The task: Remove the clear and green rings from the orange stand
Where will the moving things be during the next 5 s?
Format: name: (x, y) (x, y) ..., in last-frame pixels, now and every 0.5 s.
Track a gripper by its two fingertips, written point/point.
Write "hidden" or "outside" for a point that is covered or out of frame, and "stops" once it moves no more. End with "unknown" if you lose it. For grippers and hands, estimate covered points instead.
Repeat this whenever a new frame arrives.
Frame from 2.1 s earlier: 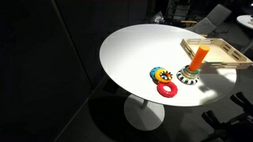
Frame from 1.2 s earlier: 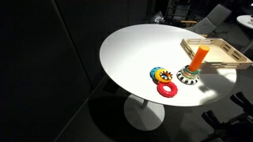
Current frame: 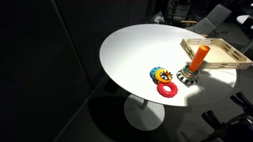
green ring: (192, 70) (192, 70) (192, 70) (192, 70) (192, 70) (192, 70) (192, 70) (192, 70) (190, 70) (188, 69) (186, 69)
orange stand with striped base: (193, 66) (193, 66) (193, 66) (193, 66) (193, 66) (193, 66) (193, 66) (193, 66) (192, 65) (190, 65) (188, 65)
gripper: outside/(247, 27) outside/(240, 36) (250, 38)/(237, 45) (237, 51)/(224, 59) (222, 55)/(210, 62) (218, 57)/(206, 64) (212, 58)/(200, 65) (205, 63)/(194, 69) (201, 65)/(190, 71) (194, 67)/(184, 74) (192, 68)/(183, 74)

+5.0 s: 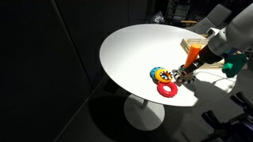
green ring: (186, 69) (186, 67) (188, 57) (190, 46) (191, 38) (193, 34) (198, 30) (208, 29) (217, 35) (204, 63) (205, 75)
clear ring: (186, 72) (186, 69) (187, 59) (189, 48) (191, 41) (193, 37) (197, 34) (208, 33) (218, 39) (205, 58) (186, 54)
orange stand with striped base: (188, 65) (187, 64) (185, 62) (183, 60) stops
gripper: (192, 68)/(183, 74) (191, 66)/(182, 73) (192, 57)/(182, 63) (195, 46)/(185, 52) (197, 40)/(187, 45) (199, 35)/(188, 40) (204, 33)/(192, 38) (216, 29)/(204, 34) (227, 38)/(214, 42) (231, 43)/(218, 47) (230, 49)/(218, 53)

